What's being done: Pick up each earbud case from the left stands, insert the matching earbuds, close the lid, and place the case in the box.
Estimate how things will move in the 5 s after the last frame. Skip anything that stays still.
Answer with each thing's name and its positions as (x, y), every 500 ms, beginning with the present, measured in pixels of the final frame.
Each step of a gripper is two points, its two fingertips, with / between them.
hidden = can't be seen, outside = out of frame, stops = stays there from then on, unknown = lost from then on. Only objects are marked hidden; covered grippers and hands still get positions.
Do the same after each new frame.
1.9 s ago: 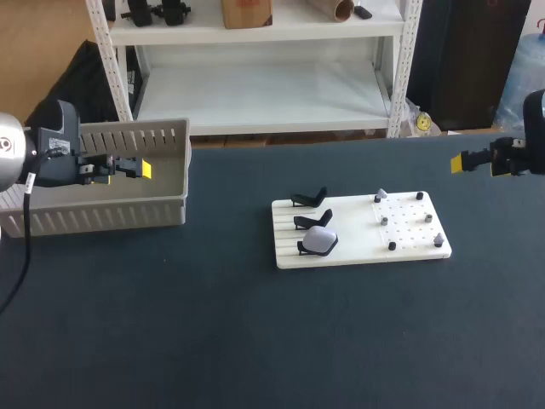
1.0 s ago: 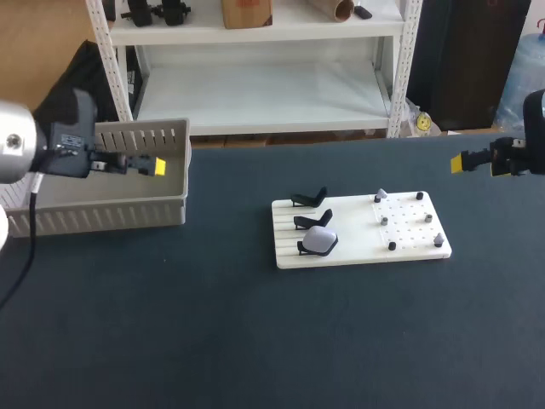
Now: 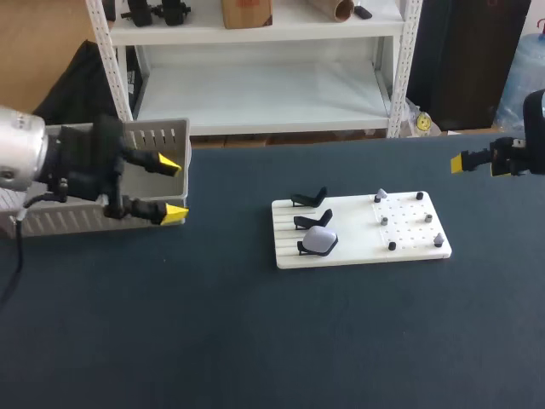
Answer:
lavender earbud case: (319, 239) (319, 239) (319, 239) (319, 239) (319, 239) (319, 239) (319, 239) (320, 239) (320, 236) (320, 219) (327, 196)
robot's left gripper: (178, 172)/(184, 211) (233, 186)/(242, 224) (271, 205)/(280, 241) (277, 205)/(285, 242) (294, 219)/(303, 256) (305, 222)/(312, 253) (312, 232)/(315, 248) (317, 237)/(320, 251) (320, 239)/(321, 248) (318, 219)/(319, 229) (323, 193)/(326, 203)
robot's right gripper: (455, 167)/(492, 171) (455, 167)/(492, 171) (455, 167)/(492, 171) (455, 167)/(492, 171) (455, 167)/(492, 171) (455, 167)/(492, 171) (455, 167)/(492, 171) (455, 167)/(492, 171) (455, 167)/(492, 171) (455, 167)/(492, 171) (444, 173)/(481, 175)

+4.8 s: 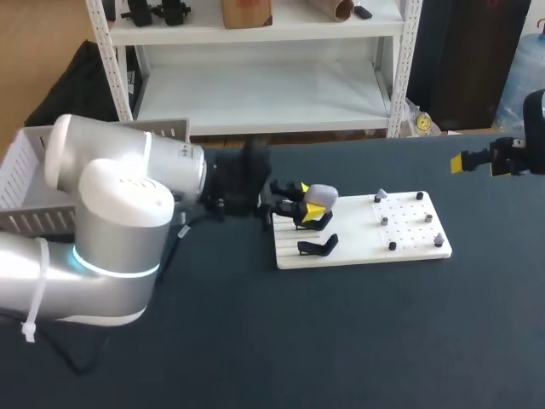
lavender earbud case: (321, 199) (335, 193) (349, 187) (364, 181) (364, 184) (362, 185) (357, 184) (350, 187) (342, 190) (329, 193) (324, 192)
robot's left gripper: (319, 199)/(322, 209) (333, 187)/(336, 197) (351, 181)/(353, 191) (362, 182)/(364, 192) (364, 185)/(366, 195) (360, 186)/(362, 197) (362, 184)/(363, 195) (360, 191)/(362, 201) (345, 195)/(346, 204) (331, 197)/(333, 207) (326, 196)/(328, 205)
robot's right gripper: (455, 167)/(492, 171) (410, 186)/(447, 185) (379, 197)/(415, 194) (368, 194)/(404, 191) (370, 184)/(406, 181) (372, 185)/(408, 181) (373, 188)/(409, 184) (382, 182)/(418, 176) (415, 214)/(452, 205) (436, 229)/(478, 215) (434, 233)/(481, 218)

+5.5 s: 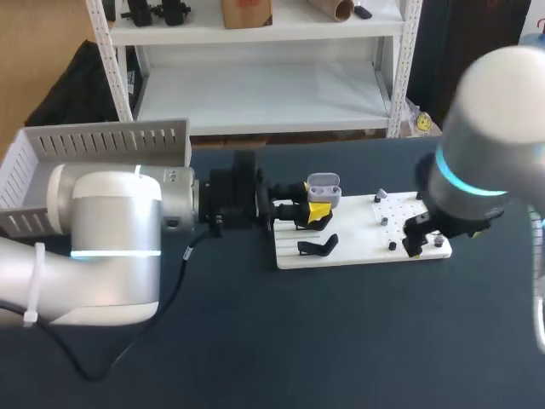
lavender earbud: (439, 239) hidden hidden (439, 239) (439, 239) (440, 239) (442, 232) (441, 222) (437, 220) (432, 222) (427, 219)
robot's right gripper: (419, 252)/(469, 233) (420, 257)/(469, 234) (431, 252)/(460, 238) (434, 248)/(457, 239) (436, 249)/(455, 242) (438, 247)/(452, 242) (443, 240)/(452, 237) (444, 227)/(454, 224) (430, 230)/(440, 227) (430, 230)/(440, 228) (426, 225)/(437, 224)

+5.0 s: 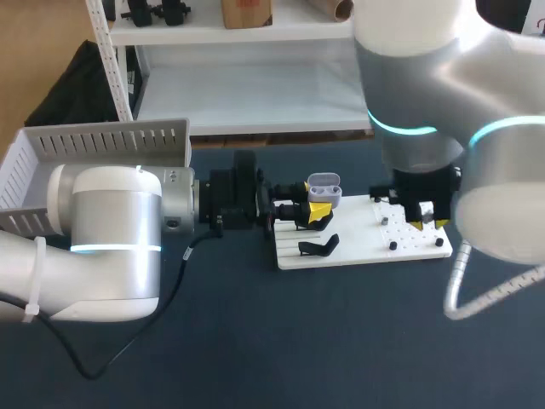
lavender earbud: (427, 219) (400, 200) hidden (335, 180) (328, 185) (328, 187) stops
robot's right gripper: (426, 225)/(437, 224) (387, 200)/(397, 202) (353, 179)/(363, 181) (338, 181)/(348, 183) (327, 188)/(336, 189) (329, 190)/(338, 192) (329, 188)/(338, 190) (329, 190)/(338, 192) (329, 193)/(338, 195) (323, 192)/(340, 196) (312, 178)/(333, 181)

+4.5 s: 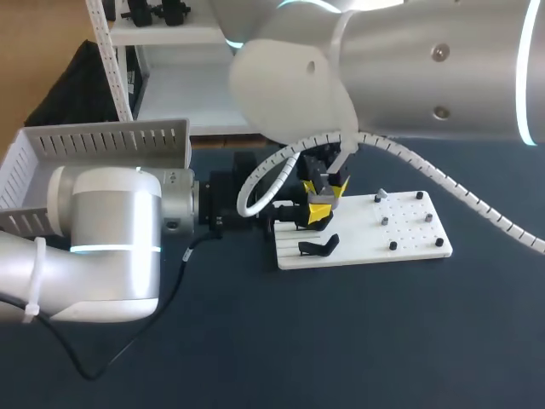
robot's right gripper: (323, 192)/(340, 196) (312, 178)/(333, 181) (328, 170)/(363, 170) (343, 165)/(401, 173) (359, 174)/(410, 189) (357, 174)/(408, 189) (369, 181)/(417, 199) (366, 186)/(397, 197) (368, 187)/(393, 197) (375, 199)/(395, 209) (373, 195)/(391, 203)

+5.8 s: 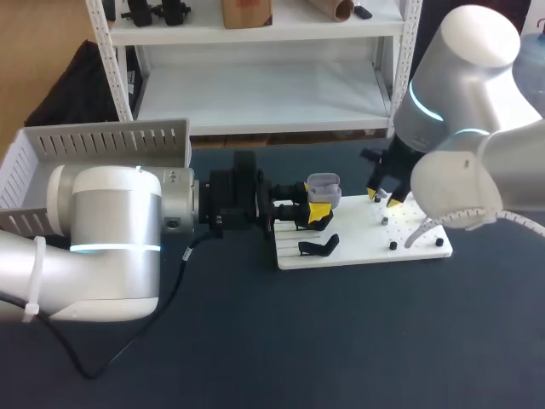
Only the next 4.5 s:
lavender earbud: (381, 194) (384, 187) (387, 181) (395, 169) (404, 160) (396, 168) (377, 177) (353, 185) (329, 187) (321, 188)
robot's right gripper: (376, 197)/(389, 204) (378, 200)/(386, 203) (379, 193)/(386, 196) (391, 171)/(400, 172) (399, 159)/(408, 158) (399, 171)/(408, 169) (387, 182)/(396, 180) (346, 190)/(357, 187) (322, 190)/(331, 187) (316, 191)/(326, 187)

